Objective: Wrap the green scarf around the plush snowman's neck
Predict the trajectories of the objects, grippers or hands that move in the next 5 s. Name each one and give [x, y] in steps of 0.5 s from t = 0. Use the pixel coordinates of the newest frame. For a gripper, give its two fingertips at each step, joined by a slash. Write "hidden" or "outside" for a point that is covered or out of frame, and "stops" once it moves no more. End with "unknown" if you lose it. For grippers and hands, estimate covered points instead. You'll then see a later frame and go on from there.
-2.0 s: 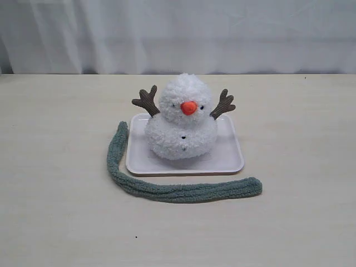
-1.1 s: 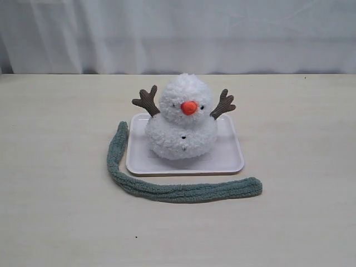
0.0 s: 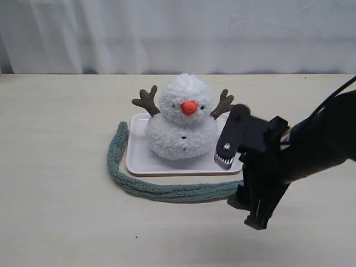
green scarf: [166, 179] [166, 179] [166, 179] [166, 181] [169, 164] [177, 119] [181, 113] [168, 68] [163, 72] [166, 82] [170, 92]
robot's right gripper: [229, 200]/[242, 161] [240, 210]/[240, 172] [233, 206]/[231, 169] [228, 193]/[228, 189] [232, 186]/[231, 183] [203, 66]/[205, 61] [182, 15]/[184, 9] outside outside [179, 26]/[181, 26] [212, 62]/[214, 61]

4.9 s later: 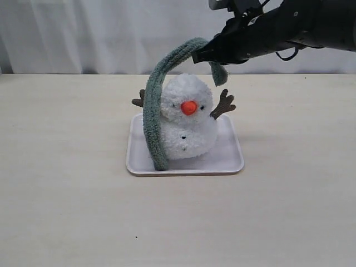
green scarf: [170, 91] [171, 98] [175, 105] [178, 111] [180, 115] [181, 117] [179, 115] stops
robot's right gripper: [209, 56]/[211, 56] [218, 75]/[219, 74] [229, 99]/[231, 99] [230, 127]/[232, 126] [213, 138]/[215, 138] [216, 148]/[217, 148] [211, 151]/[223, 149] [213, 146]/[231, 142] [219, 72]/[240, 65] [196, 76]/[210, 72] [189, 82]/[202, 72]

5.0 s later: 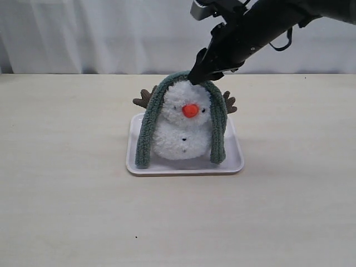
green scarf: [179, 114] [179, 114] [180, 111] [181, 109] [181, 109] [180, 119] [179, 123] [178, 123] [178, 123] [177, 125] [177, 127]
white plush snowman: [184, 121] [184, 121] [184, 121] [184, 120] [183, 121] [180, 127] stops
white rectangular tray: [185, 145] [185, 145] [185, 145] [185, 145] [184, 145] [181, 149] [179, 152] stops
robot's right gripper: [190, 81]/[204, 71] [185, 78]/[197, 64] [189, 81]/[200, 68] [196, 75]/[197, 73] [192, 77]/[194, 76] [189, 96]/[197, 89] [191, 87]/[207, 75] [152, 84]/[169, 74] [150, 97]/[162, 87] [152, 103]/[154, 101] [150, 110]/[152, 108]

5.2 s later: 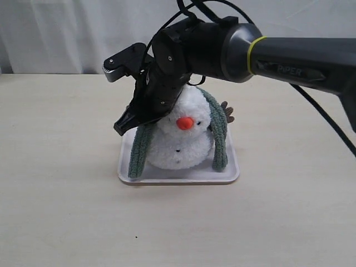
green scarf: [177, 127] [177, 127] [177, 127] [177, 127] [177, 127] [177, 127] [177, 127] [179, 127] [182, 131] [185, 136] [188, 139]
robot's right gripper: [145, 121]/[147, 120] [137, 117]/[148, 108] [113, 132]/[134, 117] [112, 175]/[143, 151] [114, 187]/[147, 172] [118, 179]/[149, 167] [131, 170]/[135, 168] [151, 172]/[154, 171] [189, 189]/[190, 186] [197, 192]/[199, 190] [218, 181]/[219, 179]

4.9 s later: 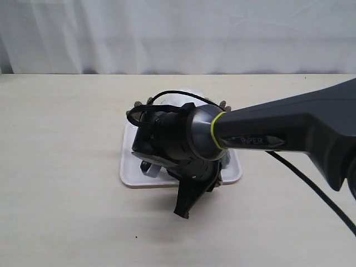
robot's right gripper: [214, 185]/[215, 182] [222, 182]/[223, 179] [211, 208]/[223, 179] [187, 166]/[207, 133] [152, 56]/[155, 55] [141, 93]/[143, 91] [149, 62]/[151, 60] [151, 63]/[152, 62] [167, 93]/[169, 91] [165, 111]/[167, 110] [164, 121]/[166, 120]

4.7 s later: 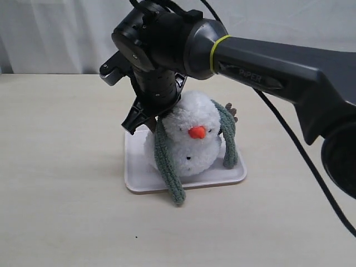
green scarf: [191, 143] [189, 143] [186, 143] [186, 144] [186, 144] [186, 144] [187, 146] [187, 149] [187, 151] stops
robot's right gripper: [165, 115]/[166, 114] [165, 121]/[166, 119] [159, 84]/[169, 77] [231, 115]/[254, 104] [228, 136]/[248, 127] [226, 150]/[243, 141] [234, 148]/[235, 147] [233, 161]/[235, 161] [228, 175]/[230, 174] [211, 181]/[233, 172] [190, 164]/[216, 152]

